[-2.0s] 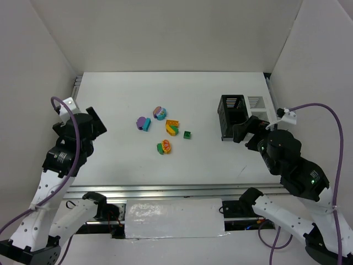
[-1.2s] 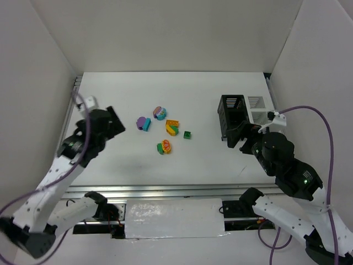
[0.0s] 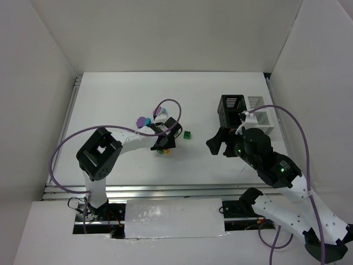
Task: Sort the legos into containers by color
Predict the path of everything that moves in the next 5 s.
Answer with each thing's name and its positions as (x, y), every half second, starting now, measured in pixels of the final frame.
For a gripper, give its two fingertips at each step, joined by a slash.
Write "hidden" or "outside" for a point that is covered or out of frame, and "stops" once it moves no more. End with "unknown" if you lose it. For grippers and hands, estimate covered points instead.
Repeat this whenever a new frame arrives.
yellow rounded lego with orange print: (166, 146) (169, 149) (177, 155) (180, 153) (190, 148) (190, 162) (188, 169) (188, 169) (183, 168) (220, 120) hidden
green rounded lego: (160, 149) (163, 148) (172, 151) (178, 148) (187, 142) (184, 158) (181, 165) (181, 165) (174, 151) (160, 141) (153, 138)
robot's left gripper: (156, 147)/(169, 145) (164, 145)/(175, 152) (176, 146)/(183, 160) (178, 147)/(185, 161) (173, 136)/(184, 155) (180, 152)/(184, 171) (184, 162)/(185, 179) (184, 164)/(185, 173) (177, 150)/(180, 158) (155, 135)/(162, 139) (152, 137)/(159, 142)
robot's right gripper: (207, 141)/(225, 142) (206, 136)/(221, 140) (177, 150)/(191, 151) (177, 157)/(183, 156) (190, 147)/(195, 145) (193, 171)/(192, 164) (189, 171)/(188, 164) (189, 172)/(188, 164) (186, 170)/(185, 163) (222, 111)/(229, 113) (241, 110)/(247, 113)

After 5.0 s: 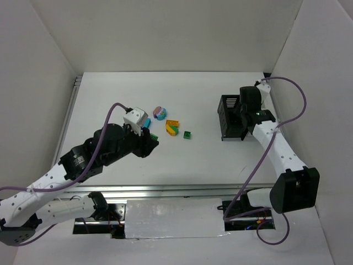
green rounded lego: (153, 137) (155, 139) (173, 155) (179, 162) (181, 162) (179, 161) (179, 160) (178, 161) (177, 161) hidden (191, 134)
robot's left gripper: (152, 137)/(159, 142) (154, 139)/(161, 143) (177, 155)/(179, 163) (185, 165)/(183, 174) (184, 164)/(184, 172) (183, 163)/(183, 170) (182, 162)/(182, 170) (181, 163)/(181, 171) (180, 163)/(180, 170) (181, 151)/(184, 169) (151, 122)/(169, 126)
robot's right gripper: (241, 109)/(247, 113) (235, 110)/(244, 114) (189, 125)/(196, 120) (186, 165)/(182, 151) (178, 163)/(178, 155) (177, 163)/(177, 153) (178, 161)/(179, 155) (178, 165)/(177, 156) (177, 164)/(177, 158) (176, 162)/(176, 156) (185, 139)/(190, 137)

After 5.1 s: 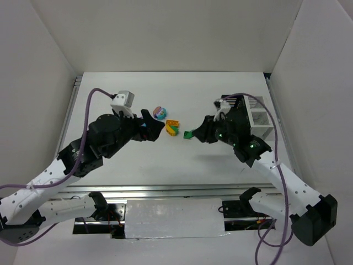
robot's left gripper: (145, 120)/(164, 123) (131, 131)/(151, 133) (136, 136)/(156, 138) (137, 136)/(157, 139) (96, 133)/(116, 126) (98, 140)/(119, 136) (100, 139)/(120, 135) (100, 139)/(121, 135) (101, 138)/(121, 134) (102, 138)/(122, 135) (107, 139)/(127, 136)
robot's right gripper: (193, 133)/(198, 132) (250, 107)/(256, 111) (263, 113)/(268, 118) (257, 106)/(271, 118) (187, 109)/(203, 112) (181, 126)/(195, 128) (184, 134)/(194, 135) (191, 131)/(198, 131) (262, 110)/(267, 114) (258, 116)/(266, 123) (251, 109)/(266, 122)

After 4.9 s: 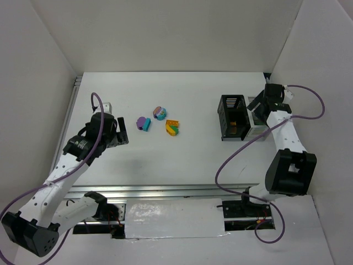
yellow curved lego: (170, 130) (170, 130) (170, 130) (171, 130) (180, 138) (181, 143) (179, 145) (186, 155) (191, 162) (188, 158) (187, 155)
green sloped lego: (175, 129) (175, 129) (175, 129) (175, 129) (183, 139) (185, 148) hidden hidden (193, 170) (191, 167) (191, 162)
robot's left gripper: (105, 139)/(125, 136) (145, 133)/(163, 130) (164, 131)/(178, 125) (167, 133)/(176, 130) (175, 141)/(184, 144) (183, 144)/(189, 153) (179, 139)/(190, 156) (177, 145)/(185, 162) (184, 156)/(189, 172) (187, 162)/(189, 169) (185, 157)/(187, 164)
robot's right gripper: (253, 110)/(267, 123) (218, 111)/(234, 117) (212, 122)/(229, 126) (211, 123)/(227, 126) (204, 124)/(218, 127) (180, 142)/(190, 142) (178, 146)/(182, 145) (188, 155)/(189, 150) (190, 168)/(187, 161) (187, 165)/(185, 158) (187, 167)/(184, 158)

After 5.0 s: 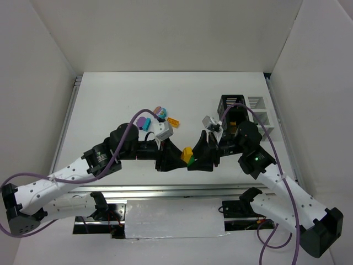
yellow curved lego: (186, 155) (187, 156) (186, 156) (184, 153) (180, 149) (171, 142) (148, 135) (148, 137) (147, 138) (157, 143) (172, 158)
green sloped lego: (191, 161) (191, 162) (190, 161) (189, 159) (192, 149) (197, 134) hidden hidden (257, 120) hidden hidden
robot's left gripper: (186, 157)/(187, 164) (187, 159)/(188, 166) (185, 158)/(186, 165) (183, 155)/(185, 163) (182, 153)/(184, 160) (169, 142)/(173, 149) (144, 141)/(151, 144) (143, 143)/(151, 146) (143, 143)/(150, 147) (162, 148)/(165, 153) (172, 160)/(171, 167)
robot's right gripper: (187, 168)/(184, 158) (187, 166)/(185, 157) (187, 165)/(184, 156) (187, 162)/(186, 155) (189, 159)/(188, 152) (196, 132)/(200, 129) (251, 103)/(258, 107) (263, 111)/(268, 116) (257, 113)/(267, 121) (205, 110)/(217, 112) (179, 162)/(176, 147)

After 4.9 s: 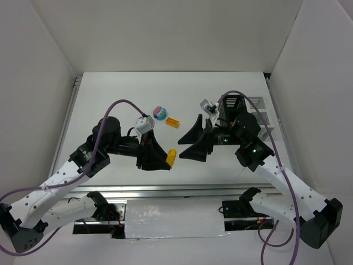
yellow curved lego: (171, 158) (173, 157) (194, 134) (228, 116) (238, 119) (237, 123) hidden hidden hidden hidden hidden
orange-yellow rectangular lego: (173, 123) (173, 123) (173, 123) (173, 123) (173, 123) (173, 123) (173, 123) (173, 123) (173, 125) (196, 109) hidden
robot's left gripper: (171, 160)/(171, 167) (173, 160)/(173, 166) (170, 151)/(174, 165) (131, 133)/(150, 137) (127, 136)/(147, 139) (128, 137)/(147, 141) (115, 134)/(136, 133) (115, 134)/(136, 133) (118, 134)/(138, 134) stops
robot's right gripper: (179, 155)/(178, 142) (173, 162)/(171, 152) (170, 150)/(171, 145) (235, 112)/(242, 115) (242, 111)/(249, 115) (234, 108)/(250, 116) (176, 109)/(192, 105) (167, 124)/(179, 116) (170, 128)/(175, 124) (184, 121)/(190, 119) (230, 111)/(237, 113)

